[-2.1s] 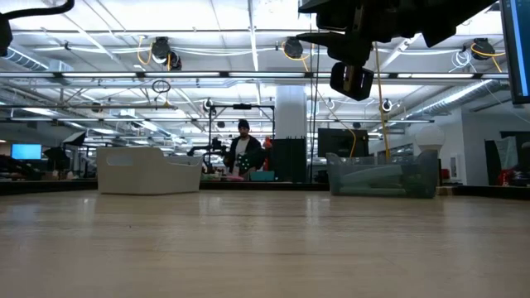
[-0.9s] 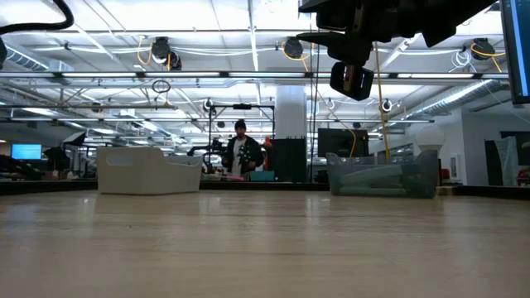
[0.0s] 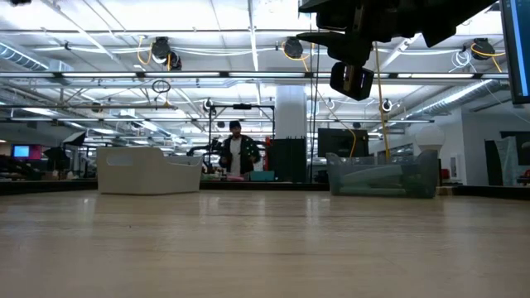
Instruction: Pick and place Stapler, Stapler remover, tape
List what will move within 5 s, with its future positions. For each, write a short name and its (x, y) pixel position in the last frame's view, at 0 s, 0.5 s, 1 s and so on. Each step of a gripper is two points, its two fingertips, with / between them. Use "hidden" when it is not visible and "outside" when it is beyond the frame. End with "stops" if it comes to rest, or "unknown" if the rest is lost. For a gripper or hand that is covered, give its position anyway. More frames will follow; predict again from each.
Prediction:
robot's right gripper: (300, 11)/(300, 33) (299, 7)/(298, 29) outside (481, 25)/(464, 52) outside outside outside outside outside outside (459, 87)/(458, 87)

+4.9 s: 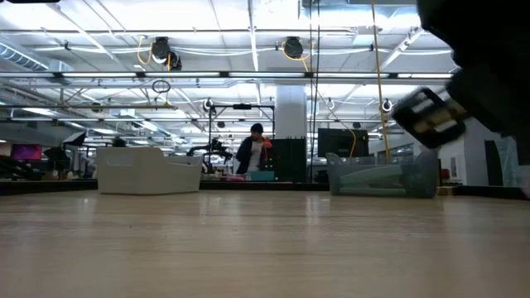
clear tape dispenser: (528, 181) hidden hidden hidden hidden hidden hidden hidden (180, 18) (52, 4) hidden

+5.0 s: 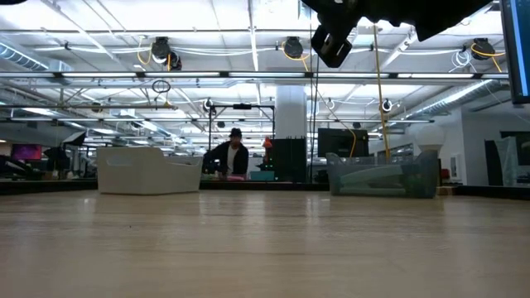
robot's left gripper: outside outside outside outside outside outside outside outside (103, 9)/outside (91, 38)/(83, 24) (87, 52)/(80, 40)
robot's right gripper: outside outside outside outside outside outside/(302, 5) outside/(308, 4) outside/(342, 3) (402, 4)/(384, 30) (418, 43)/(402, 66) (425, 44)/(407, 67)

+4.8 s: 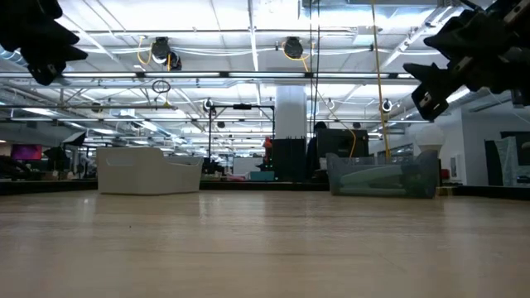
robot's left gripper: (87, 55)/(81, 42) (87, 48)/(80, 35) (94, 23)/(84, 11) (94, 32)/(82, 19) (100, 49)/(87, 38) (107, 62)/(96, 53) (106, 60)/(95, 51) (109, 70)/(98, 61) (112, 68)/(102, 58) stops
robot's right gripper: (423, 48)/(406, 71) (435, 35)/(415, 57) (435, 53)/(418, 74) (436, 53)/(418, 74) (436, 57)/(418, 77) (434, 59)/(417, 79) (421, 67)/(407, 84) (415, 82)/(404, 96) stops

